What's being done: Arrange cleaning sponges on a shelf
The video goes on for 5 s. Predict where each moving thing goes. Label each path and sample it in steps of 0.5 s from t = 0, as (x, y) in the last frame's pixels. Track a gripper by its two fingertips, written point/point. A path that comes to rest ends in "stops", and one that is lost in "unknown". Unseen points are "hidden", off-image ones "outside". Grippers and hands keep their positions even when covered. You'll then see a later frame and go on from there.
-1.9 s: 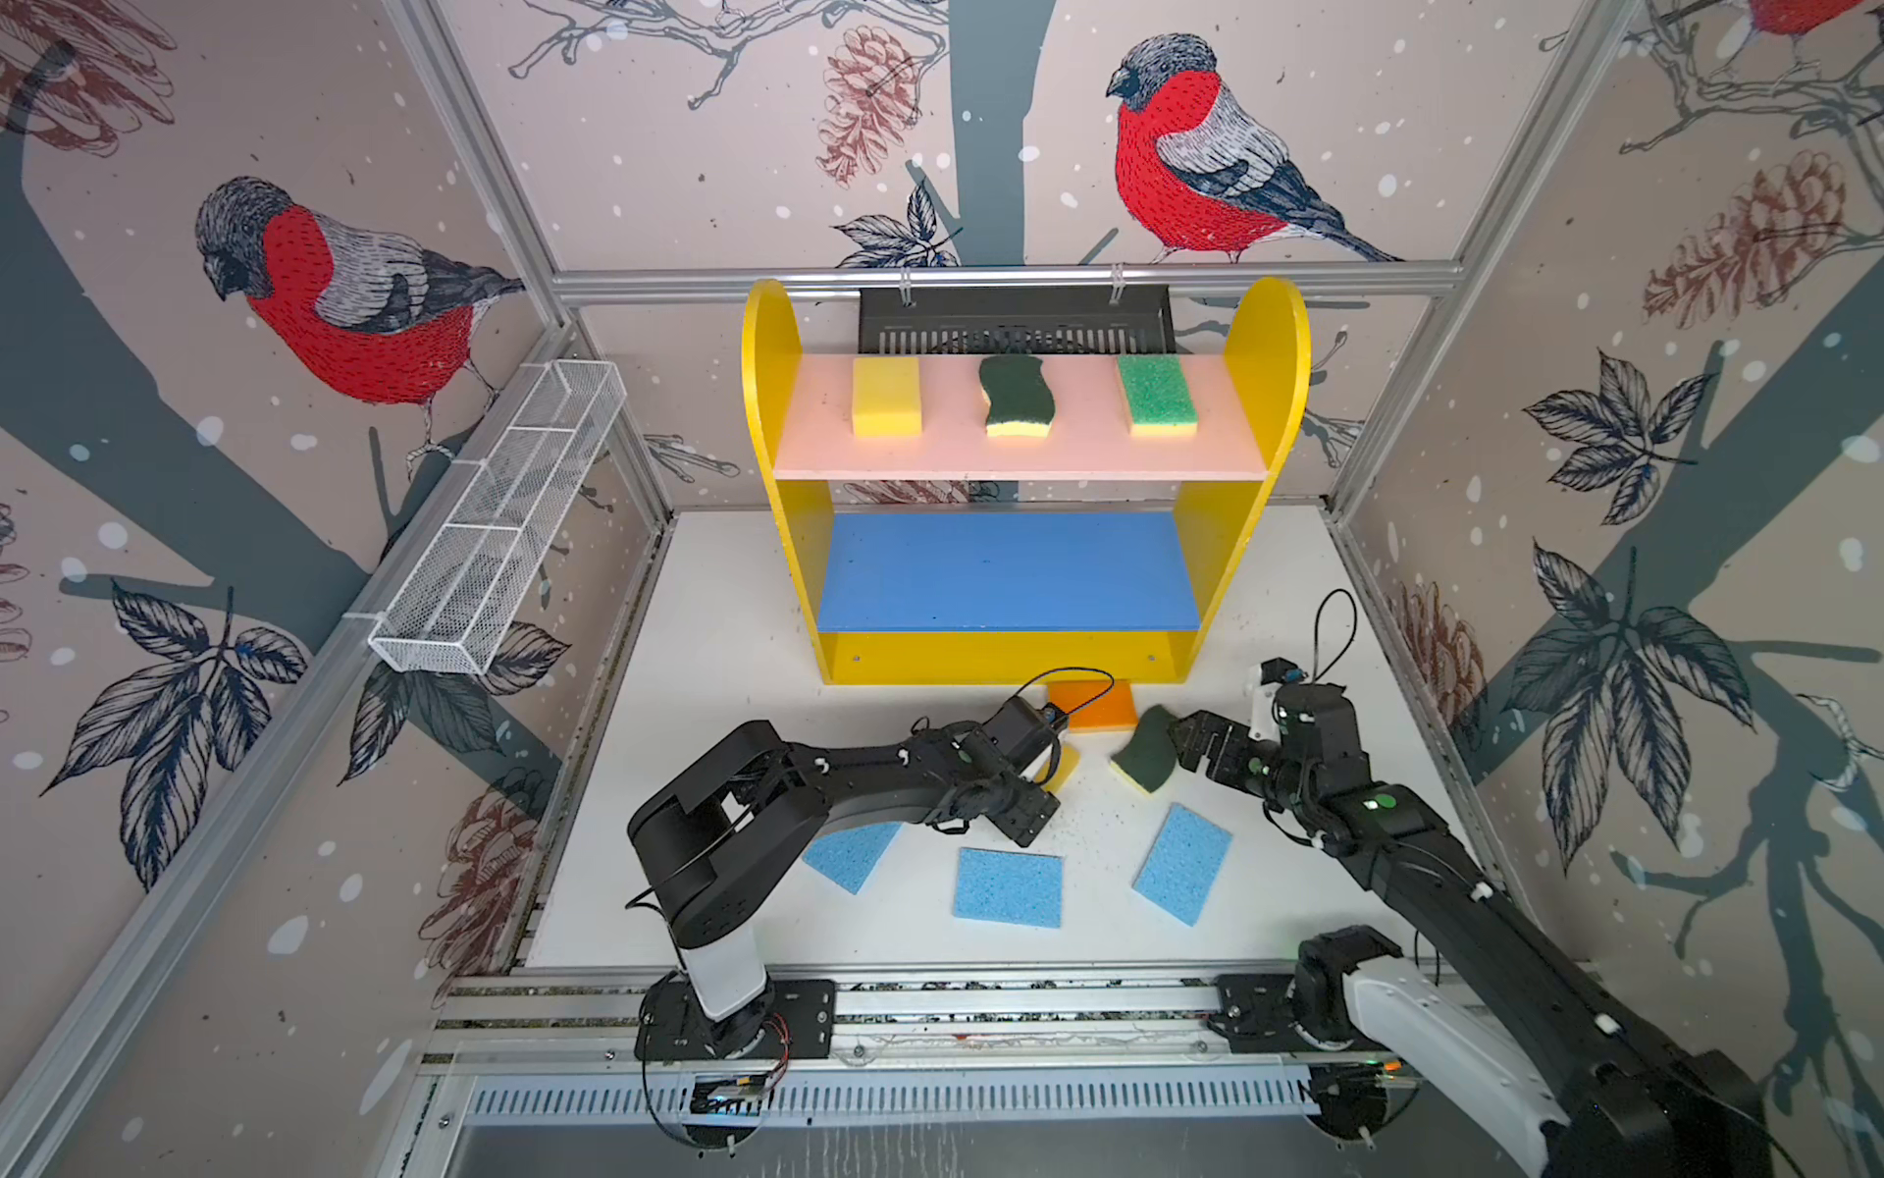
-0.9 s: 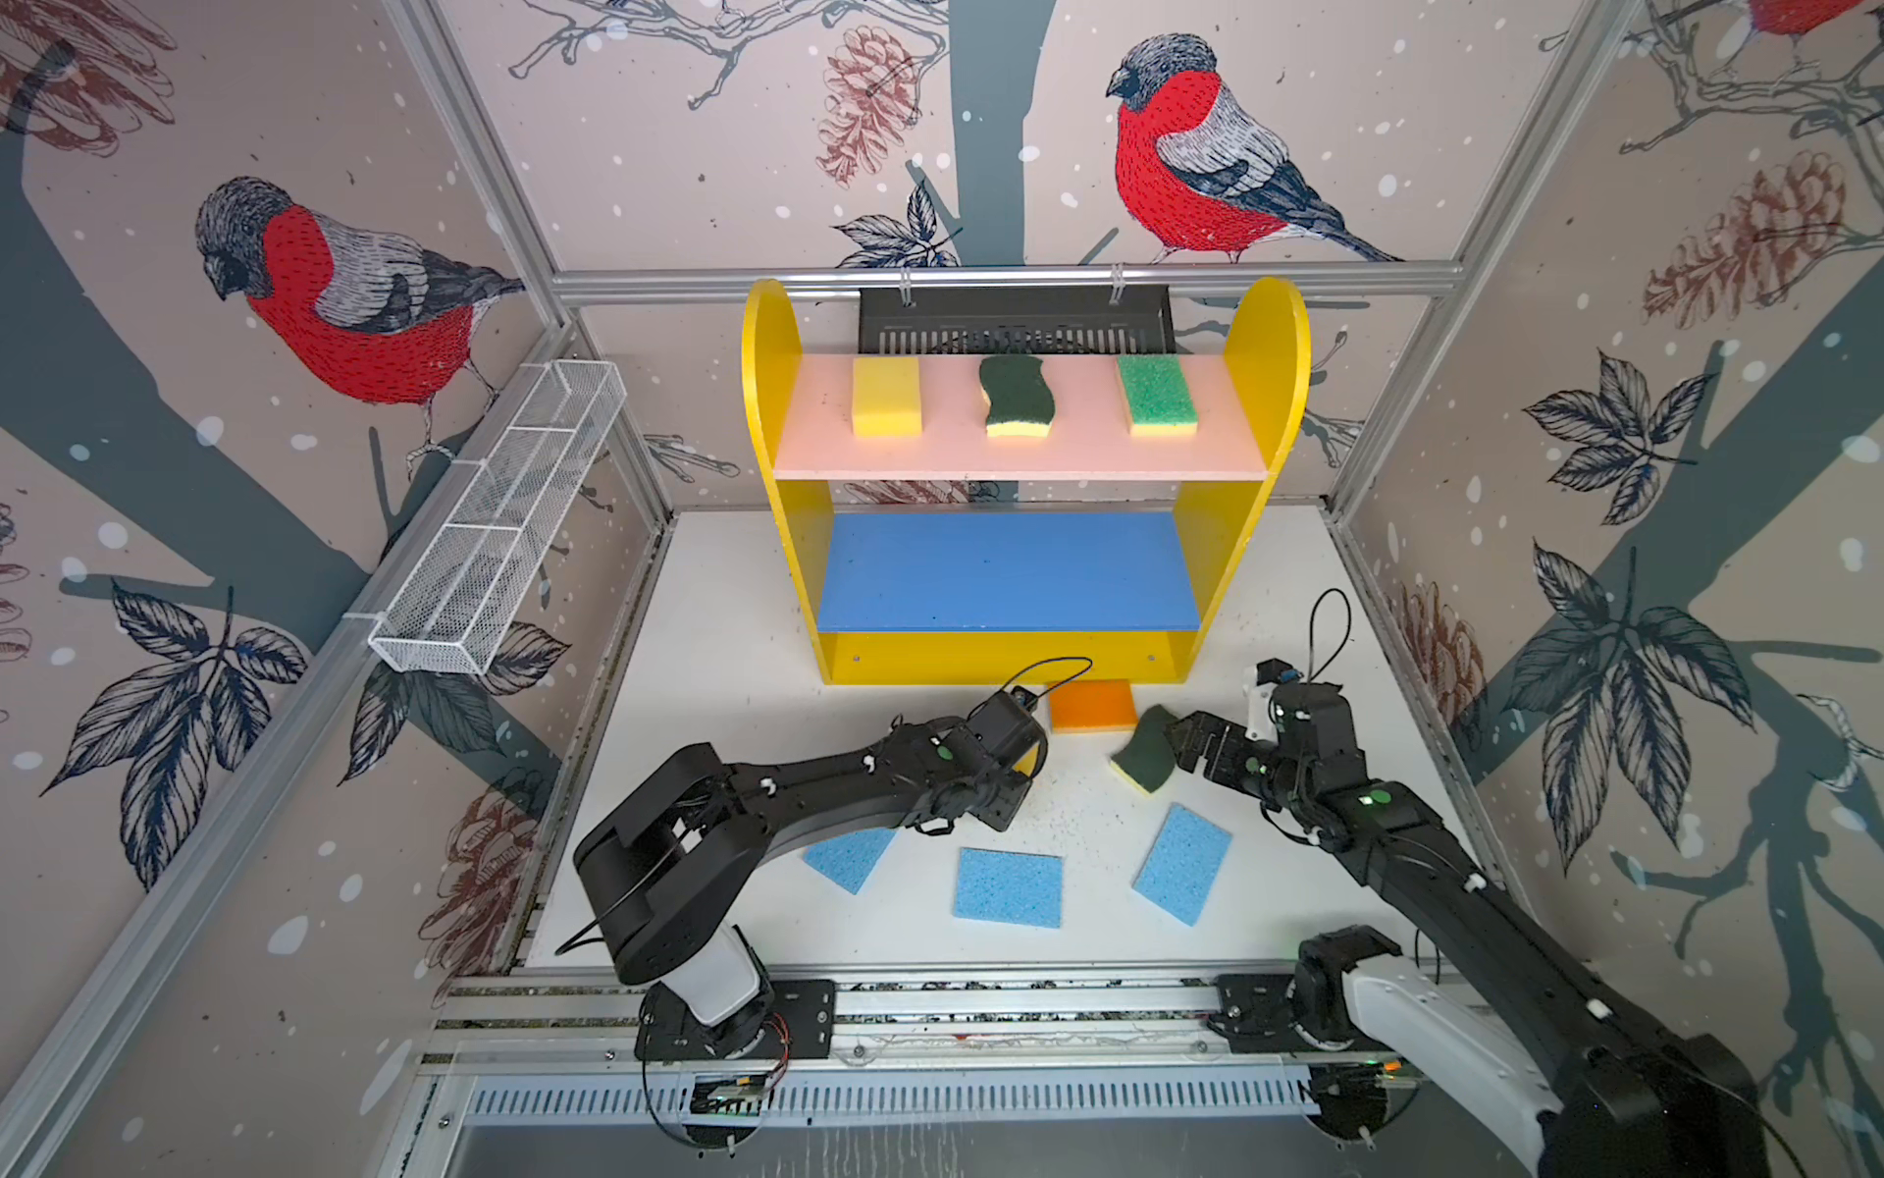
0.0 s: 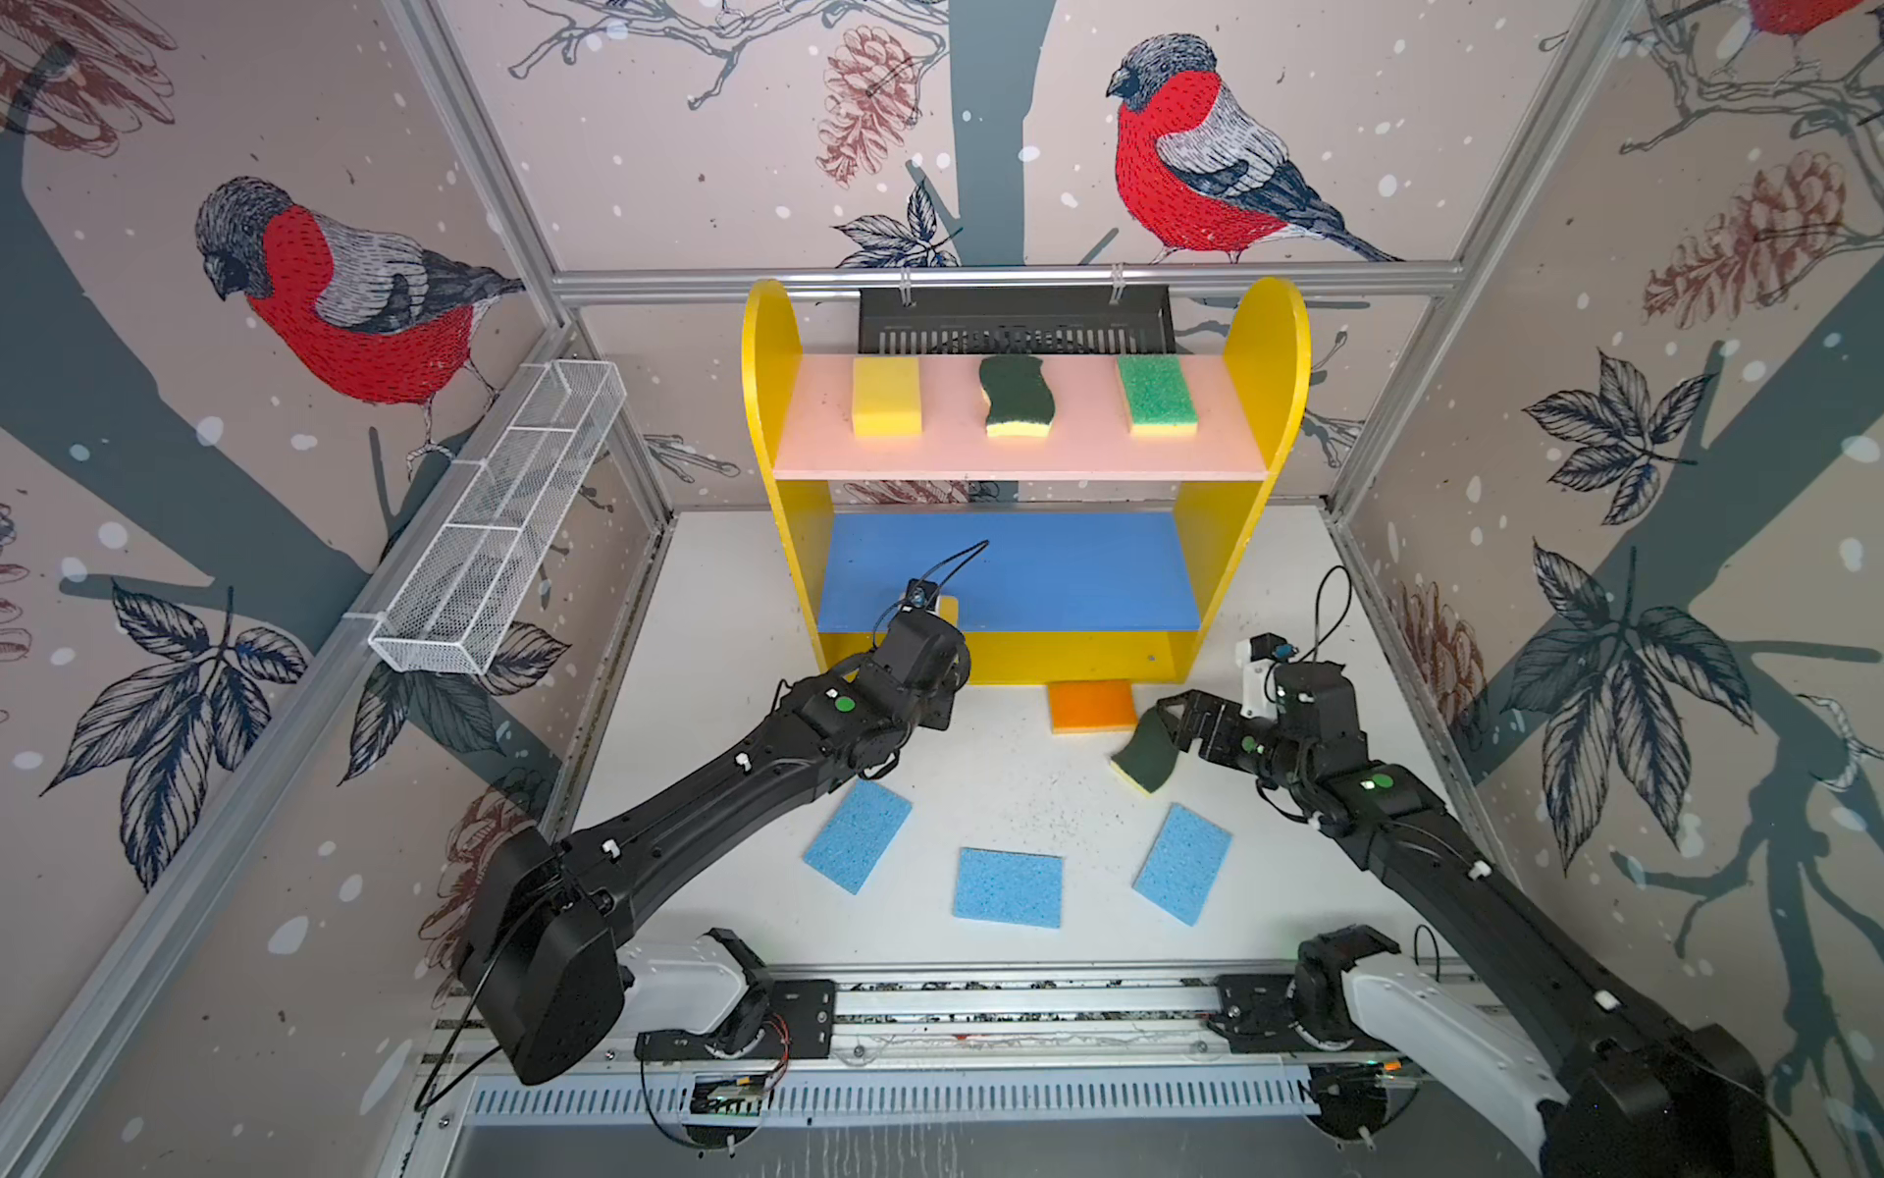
yellow sponge: (933, 630) (901, 595) (889, 562) (895, 557) (898, 554) (895, 556) (895, 561) hidden hidden hidden (892, 568)
robot's left gripper: (902, 663)/(944, 671) (873, 631)/(914, 635) (866, 598)/(905, 601) (869, 584)/(908, 587) (880, 575)/(918, 577) (877, 581)/(917, 583) (869, 582)/(918, 584) (864, 585)/(918, 588) (871, 585)/(920, 590) stops
robot's right gripper: (1156, 705)/(1212, 722) (1138, 701)/(1194, 716) (1122, 694)/(1177, 705) stops

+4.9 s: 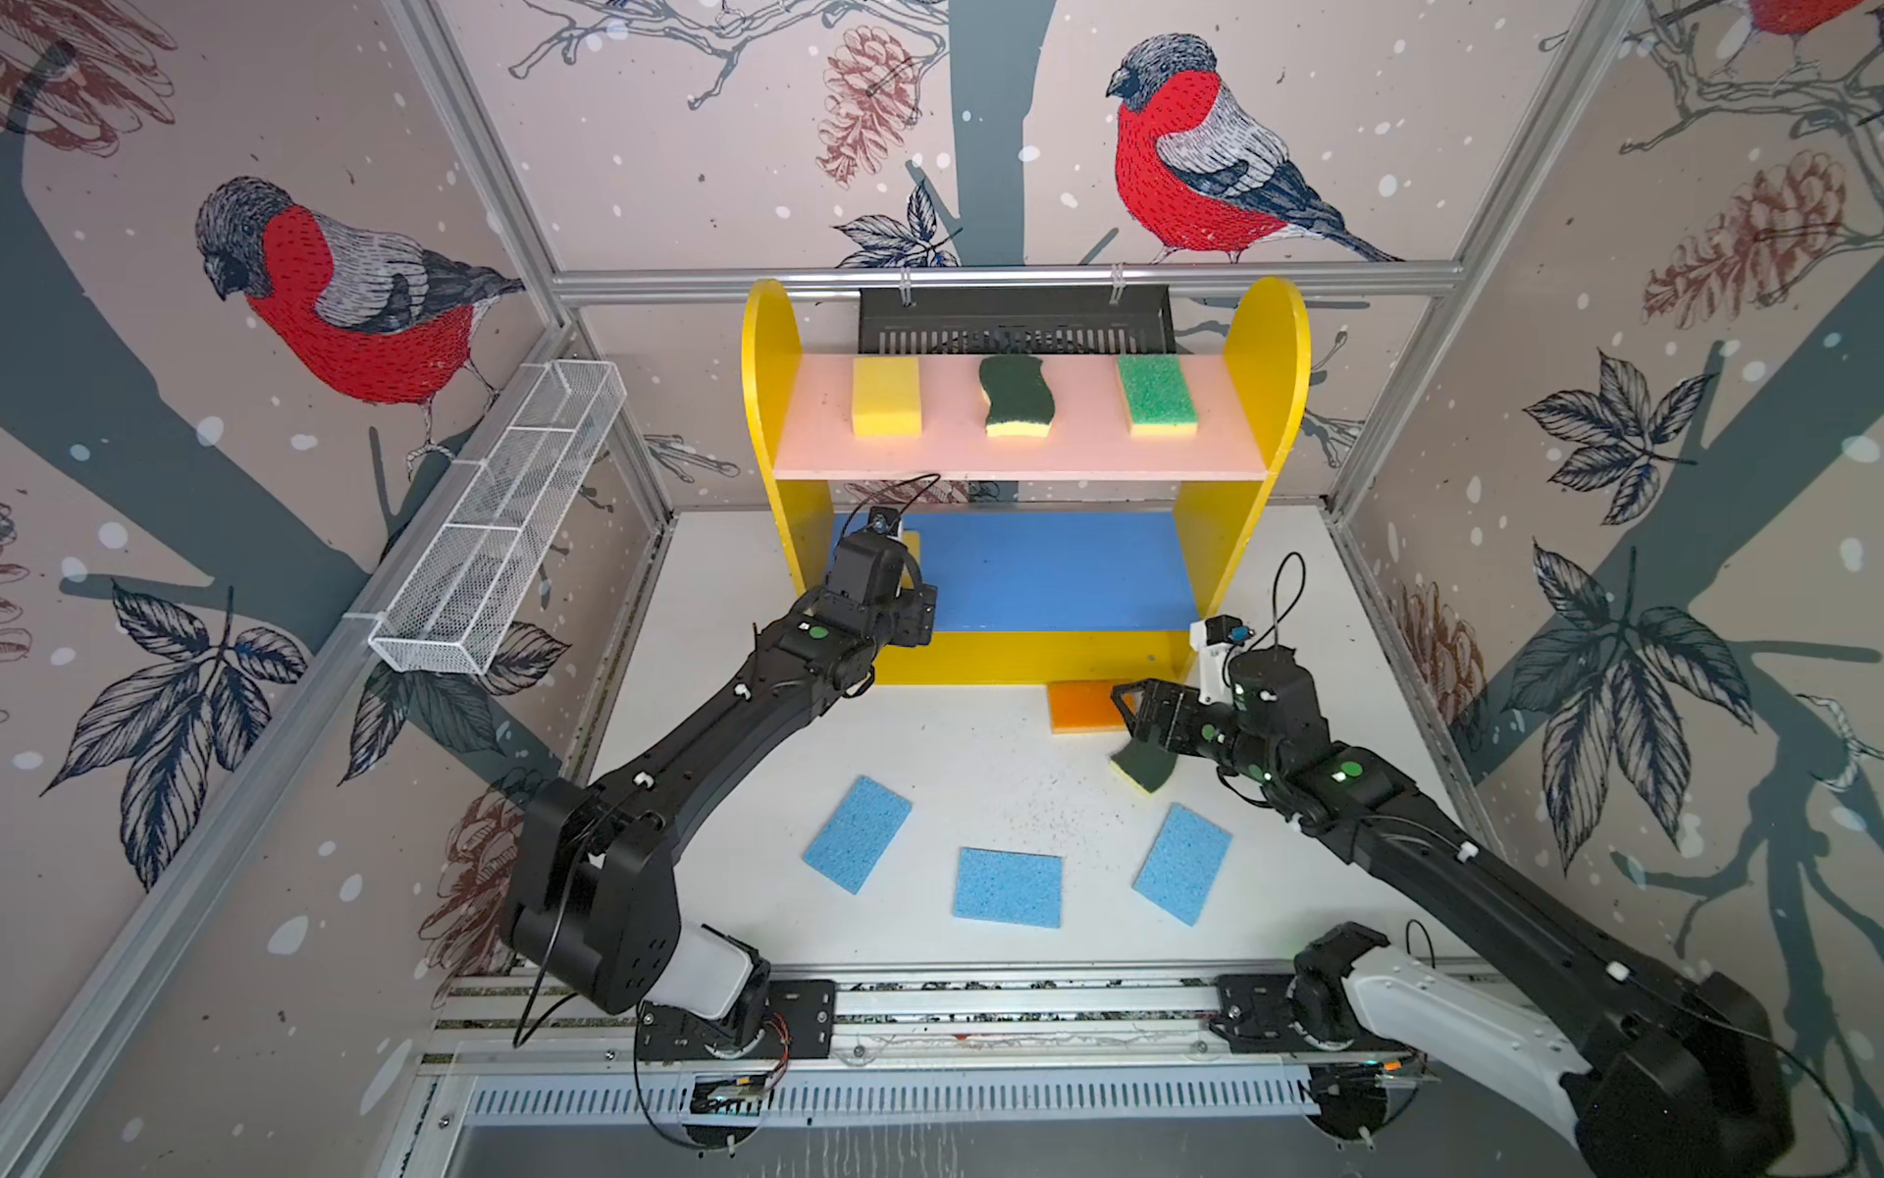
orange sponge: (1089, 704) (1089, 704) (1089, 704) (1090, 704) (1091, 704) (1090, 705) (1082, 709) (1063, 718) (1038, 740) (1047, 760) (1060, 763)
robot's left gripper: (863, 586)/(924, 595) (870, 642)/(927, 655) (920, 721)/(965, 730) (986, 726)/(1026, 725) (1030, 707)/(1064, 707) (1048, 702)/(1080, 702) (1055, 709)/(1069, 708) (1030, 712)/(1032, 712) (980, 757)/(983, 756) (997, 795)/(1017, 790) (1038, 790)/(1082, 796)
robot's right gripper: (1112, 692)/(1167, 702) (1108, 710)/(1164, 719) (1125, 724)/(1182, 736) (1151, 732)/(1210, 748) (1153, 733)/(1214, 749) (1155, 734)/(1217, 749) (1158, 734)/(1220, 749) (1159, 735)/(1221, 750) (1149, 742)/(1209, 758) stops

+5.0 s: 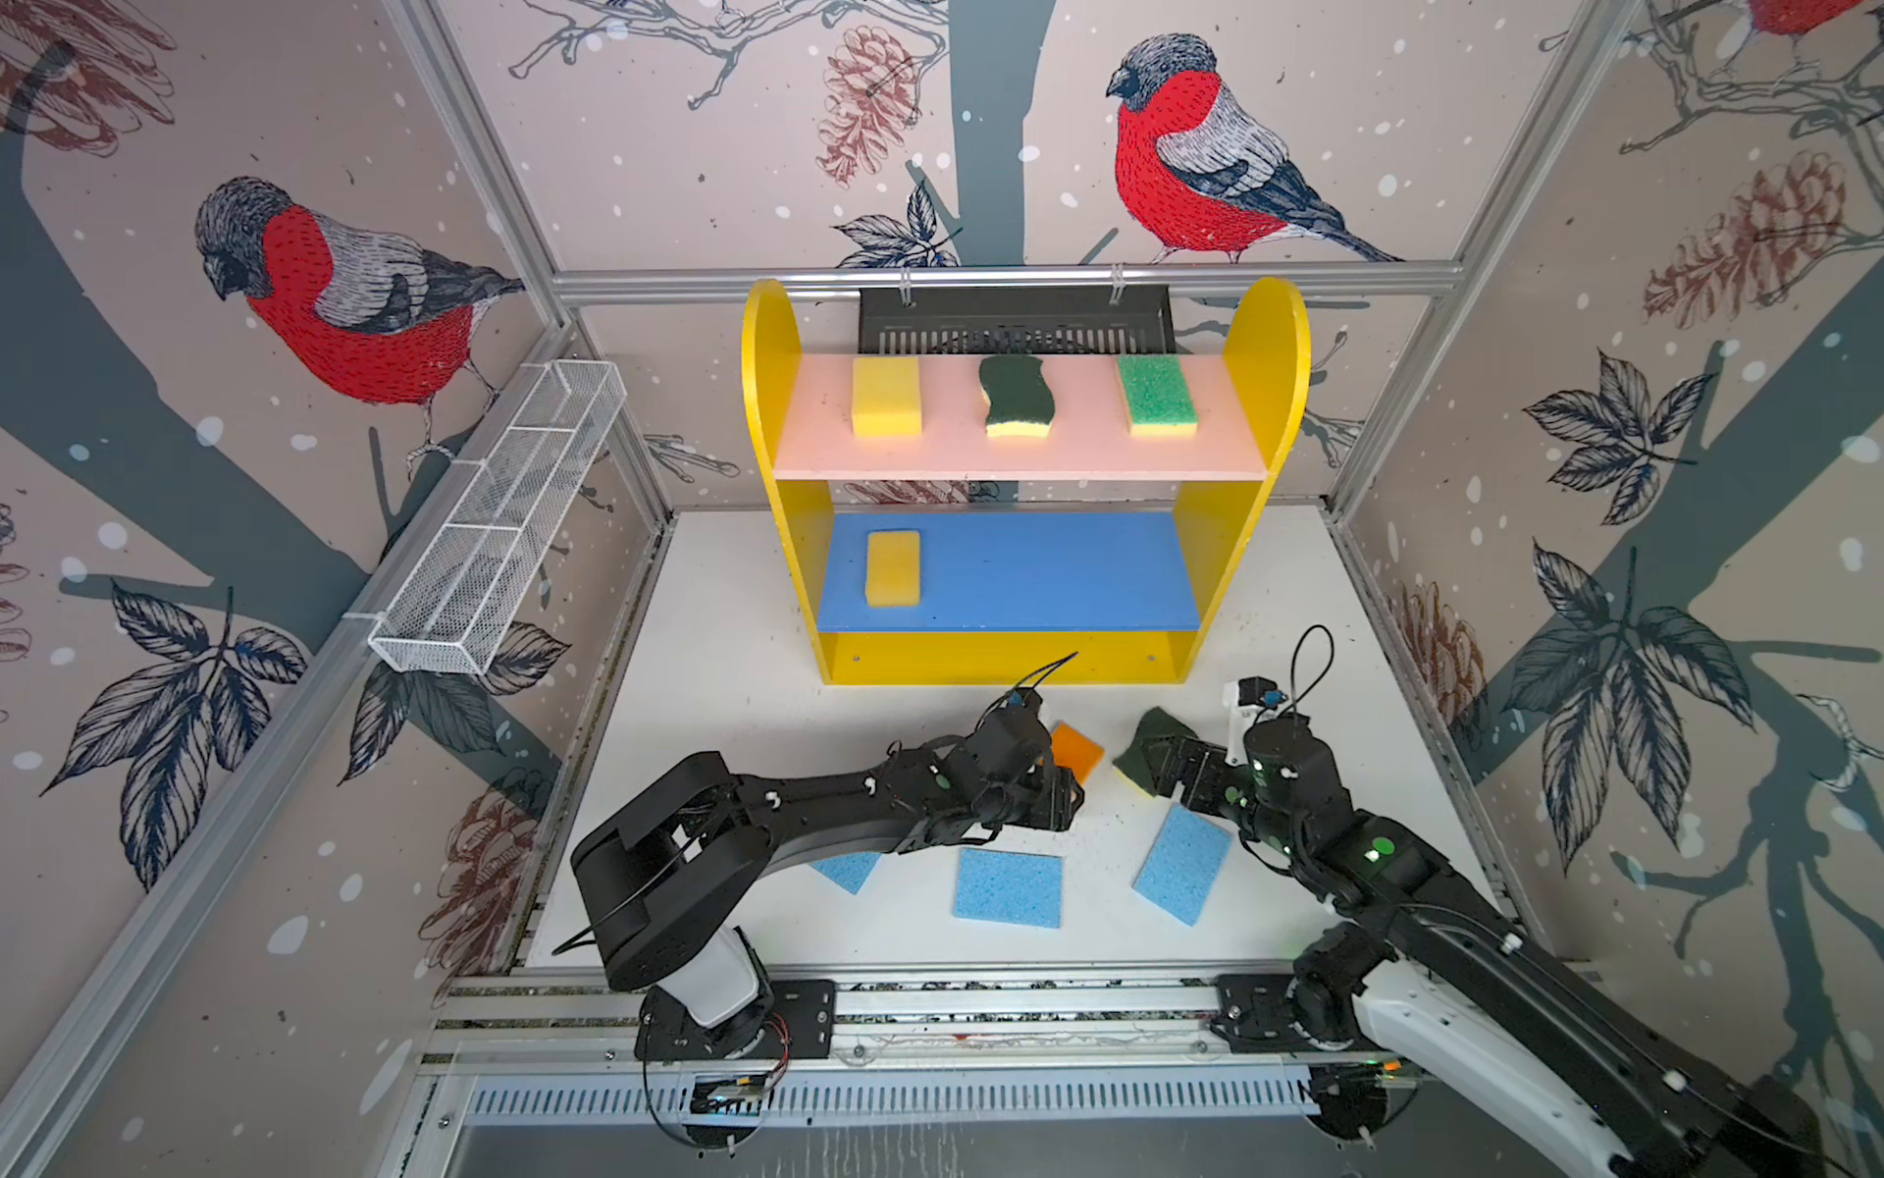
robot's left gripper: (1038, 790)/(1082, 796) (995, 792)/(1047, 827) (1011, 786)/(1062, 828) (1021, 772)/(1071, 814) (1007, 759)/(1060, 807) (1019, 738)/(1064, 792) (1025, 760)/(1057, 802) (1028, 754)/(1065, 797) (1018, 759)/(1050, 789) (980, 764)/(1020, 775) (977, 715)/(1019, 717)

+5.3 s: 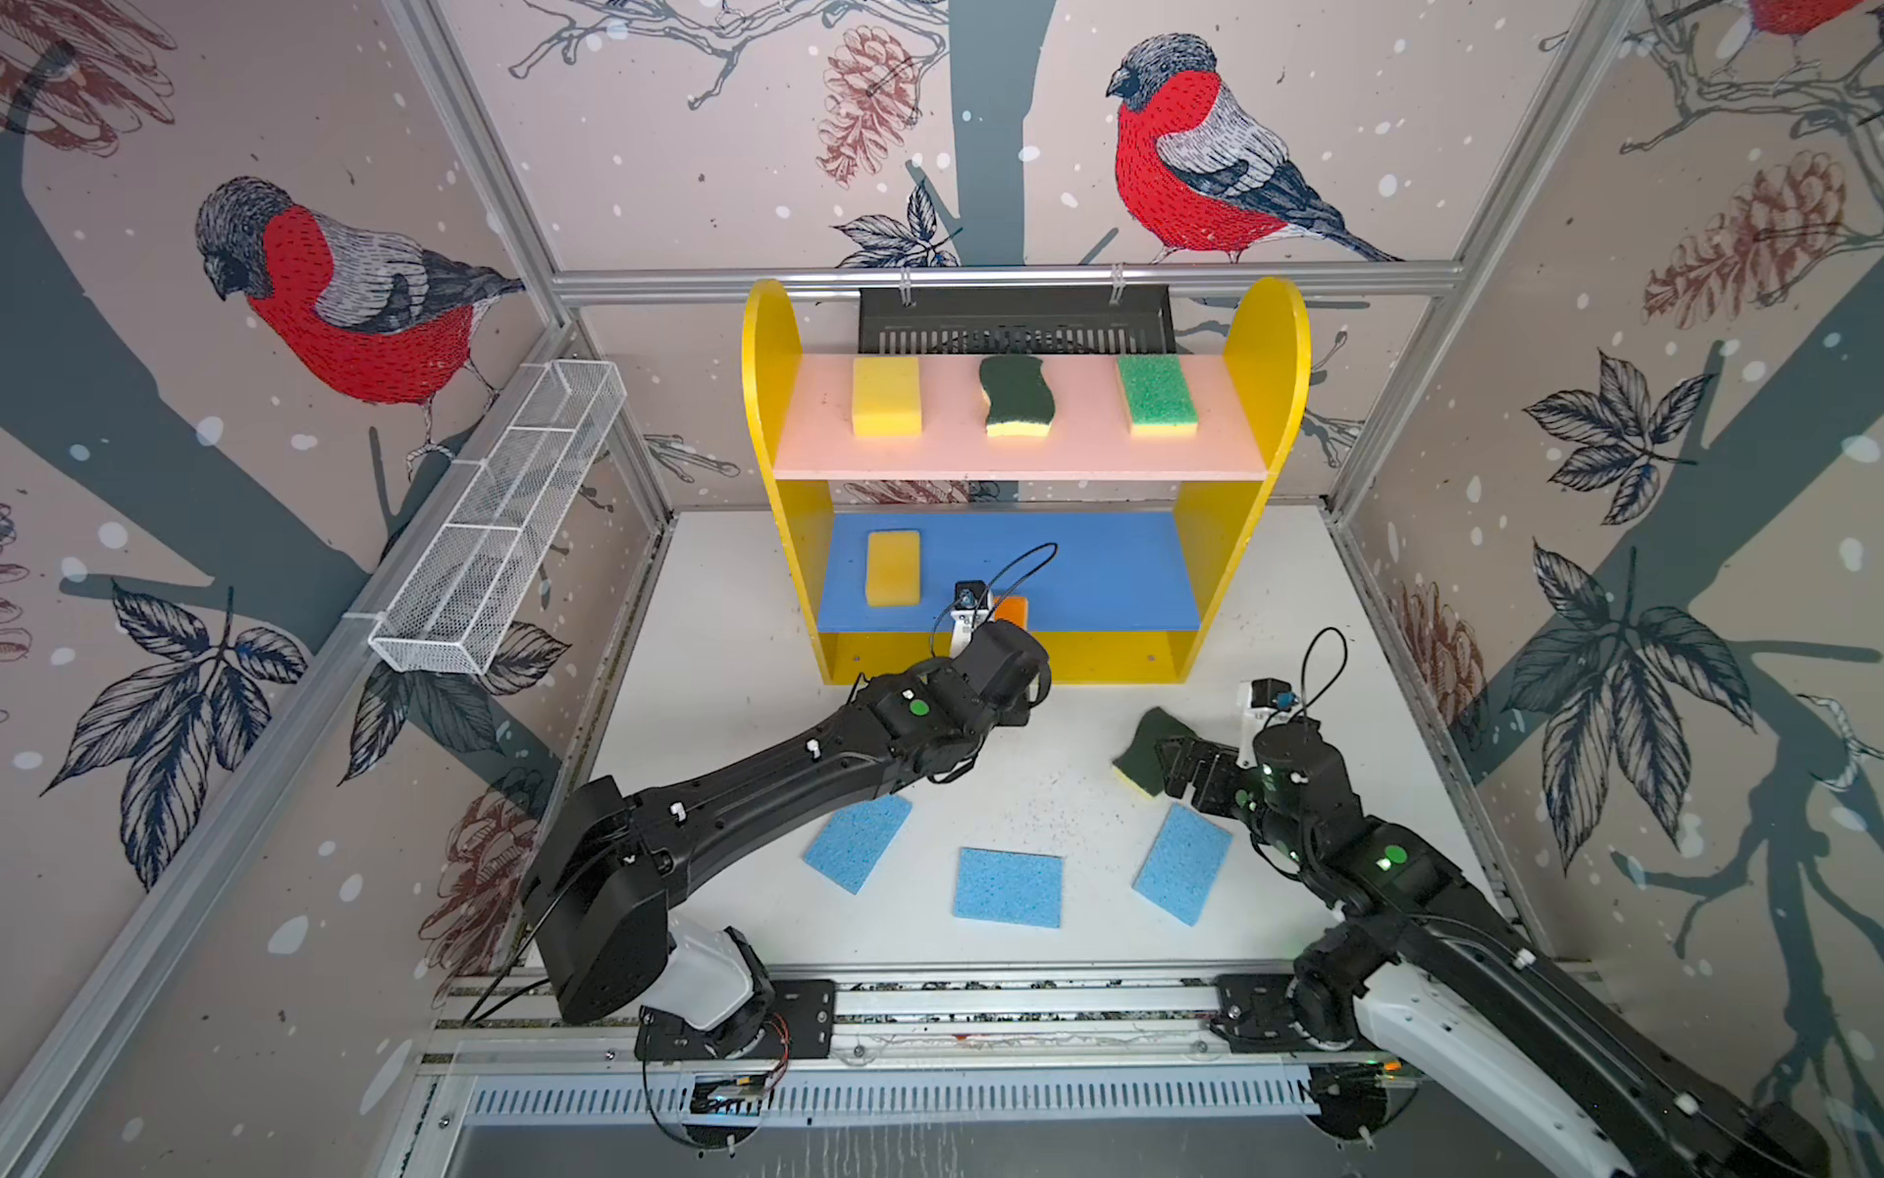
orange sponge: (1004, 630) (998, 577) stops
robot's left gripper: (973, 668)/(1017, 668) (967, 611)/(1010, 610) (978, 592)/(1019, 592) (982, 587)/(1021, 586) (987, 583)/(1026, 580) (990, 581)/(1030, 579) (984, 584)/(1036, 580) (980, 584)/(1039, 581) (987, 576)/(1049, 576) (975, 600)/(1041, 605) (927, 652)/(993, 655)

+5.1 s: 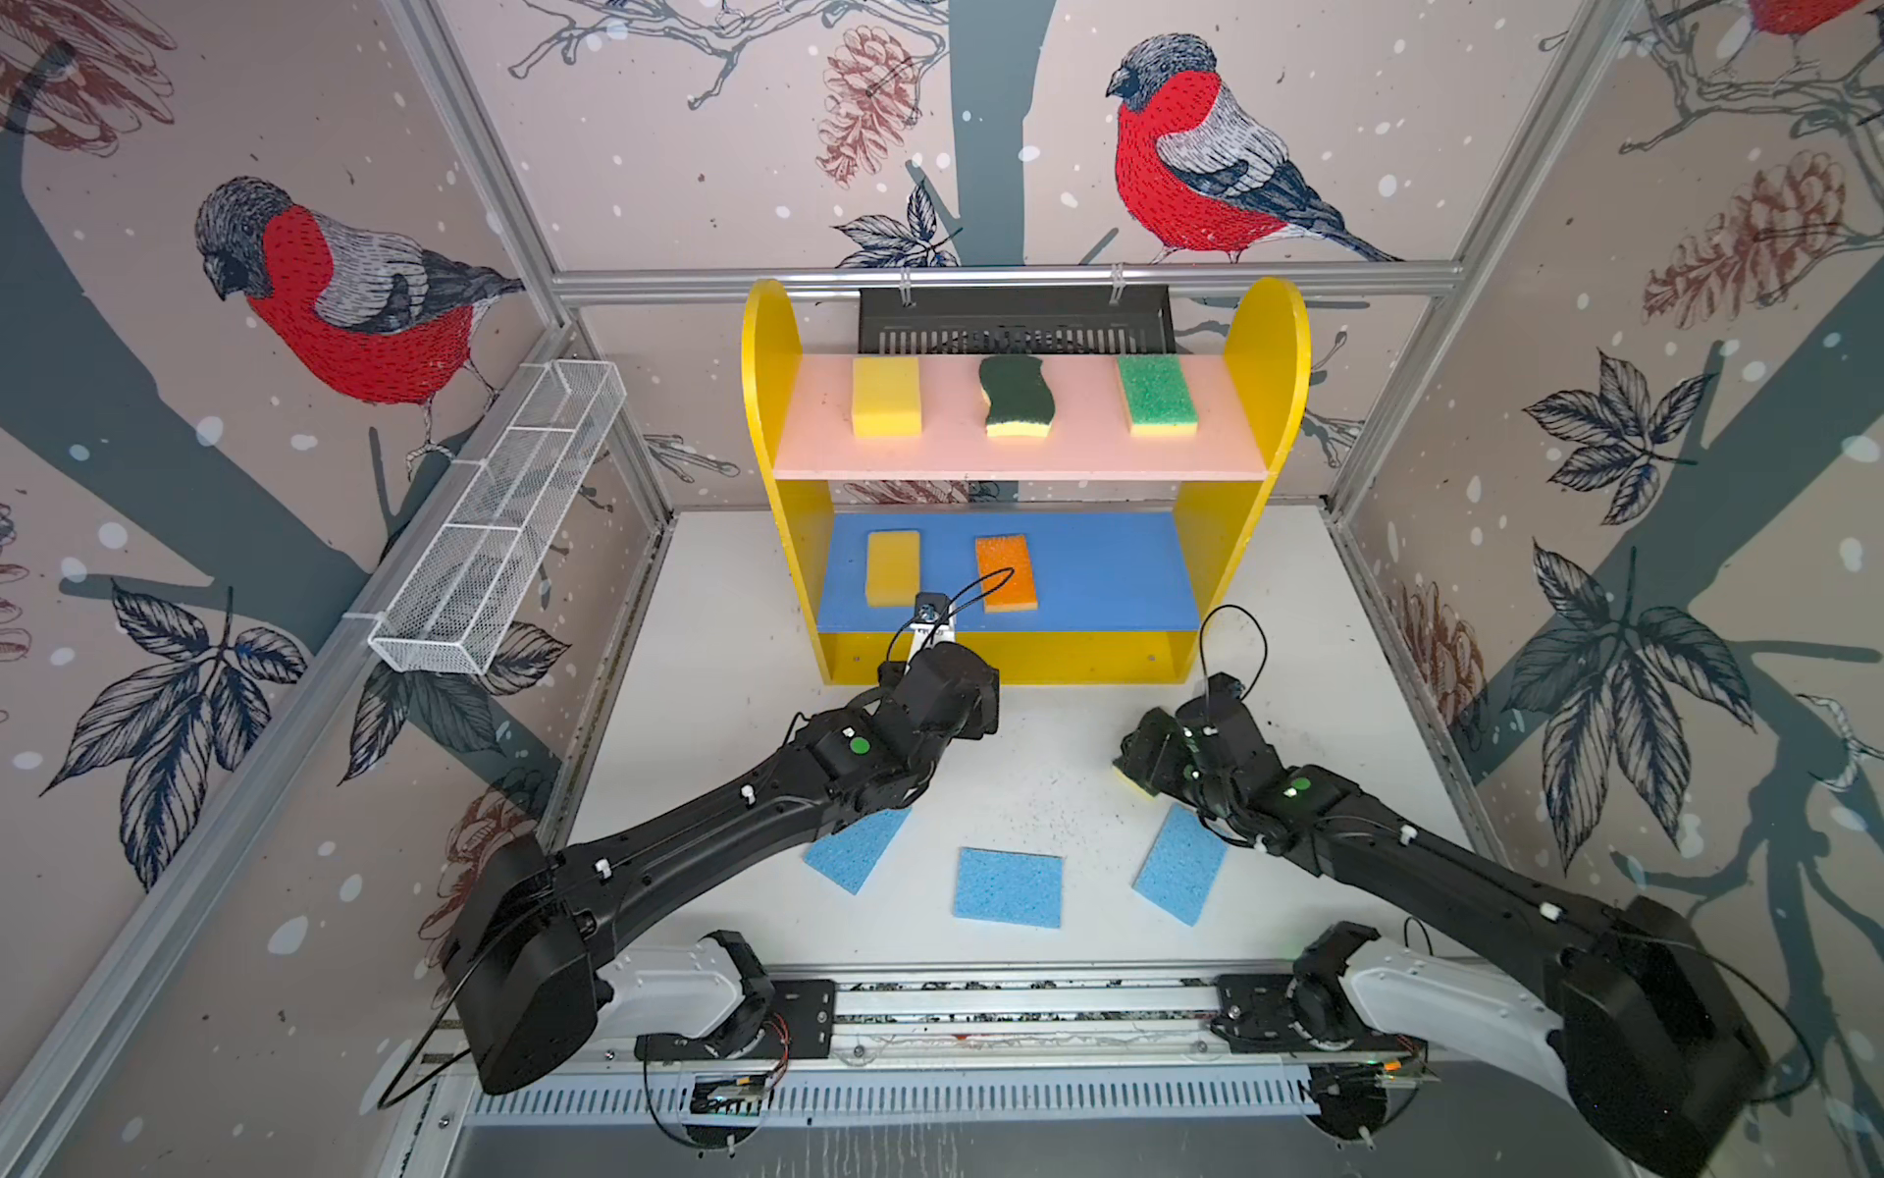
dark green and yellow sponge: (1154, 748) (1154, 748) (1151, 743) (1149, 737) (1140, 734) (1122, 733) (1088, 737) (1073, 742) (1074, 745) (1077, 738) (1087, 704)
robot's left gripper: (921, 665)/(987, 669) (888, 688)/(953, 688) (880, 692)/(943, 690) (873, 694)/(933, 689) (872, 696)/(930, 690) (868, 697)/(924, 691) (867, 698)/(921, 691) stops
robot's right gripper: (1123, 742)/(1183, 768) (1117, 745)/(1181, 780) (1104, 749)/(1167, 784) (1114, 742)/(1172, 774) (1108, 750)/(1164, 777) (1104, 758)/(1154, 776) (1045, 780)/(1101, 771) (1052, 793)/(1114, 782) (1053, 788)/(1113, 779) (1049, 780)/(1107, 771) (1067, 768)/(1108, 763)

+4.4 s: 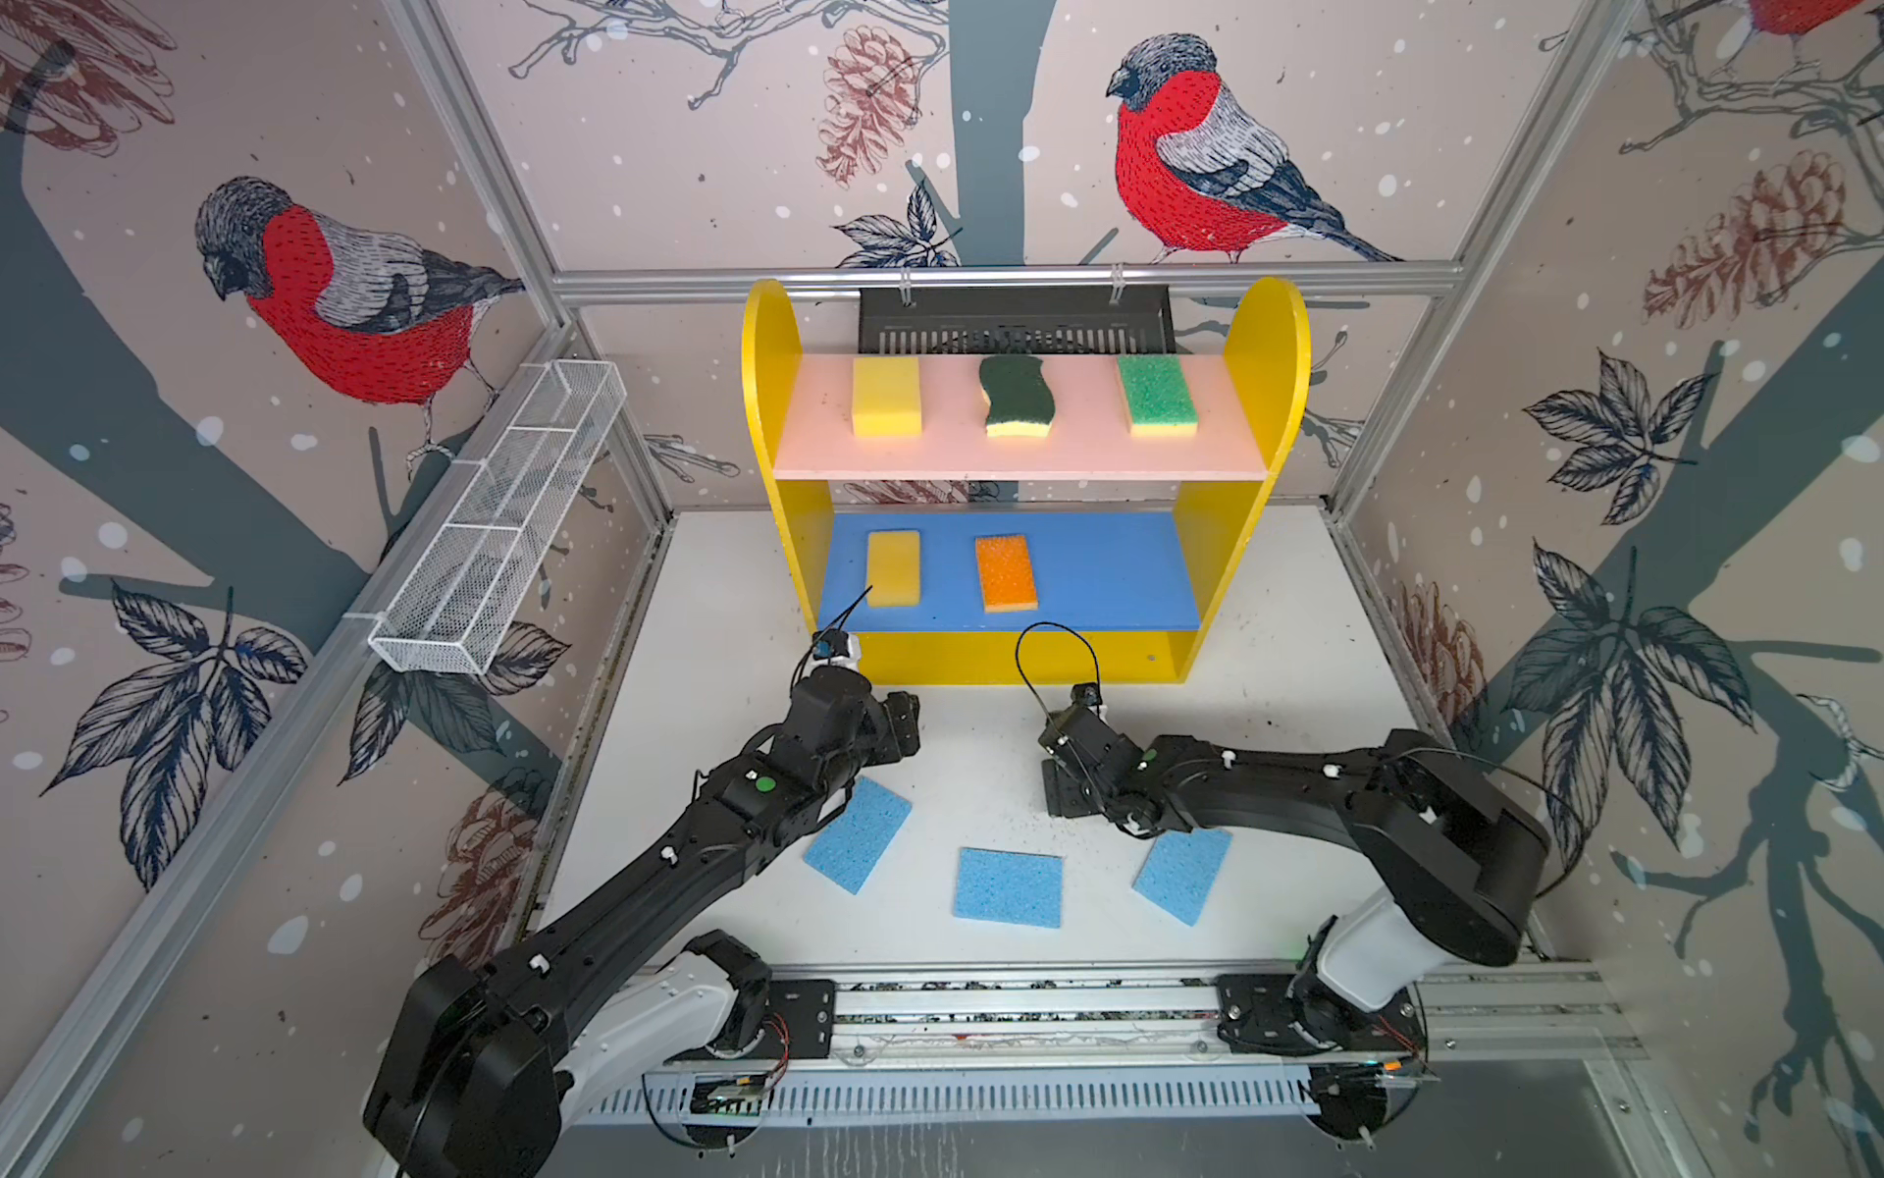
dark green and yellow sponge: (1074, 745) (1085, 711) (1095, 677) (1122, 611) (1133, 568) stops
robot's right gripper: (1050, 781)/(1110, 772) (1062, 772)/(1102, 767) (1081, 707)/(1125, 705) (1110, 641)/(1156, 641) (1114, 601)/(1159, 602) (1112, 587)/(1156, 587) stops

